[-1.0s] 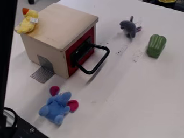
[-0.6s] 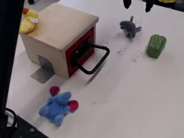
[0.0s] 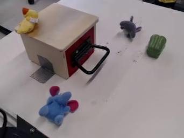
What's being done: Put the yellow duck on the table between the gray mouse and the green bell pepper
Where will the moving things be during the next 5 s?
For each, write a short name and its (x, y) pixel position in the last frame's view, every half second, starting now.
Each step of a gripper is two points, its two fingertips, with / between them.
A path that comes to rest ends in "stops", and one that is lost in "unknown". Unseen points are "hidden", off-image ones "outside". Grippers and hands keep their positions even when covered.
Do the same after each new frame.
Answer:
yellow plush duck: (28, 21) (28, 21) (28, 21) (28, 22) (29, 23) (29, 24) (43, 23) (81, 21) (120, 20) (136, 23) (138, 30)
black robot gripper: outside outside outside (12, 10)/(32, 14) (8, 20)/(28, 23) (12, 28)/(30, 30) (33, 28)/(43, 29) (73, 25)/(81, 27) (113, 23)/(120, 25) (131, 23)/(139, 26) (133, 25)/(146, 30)

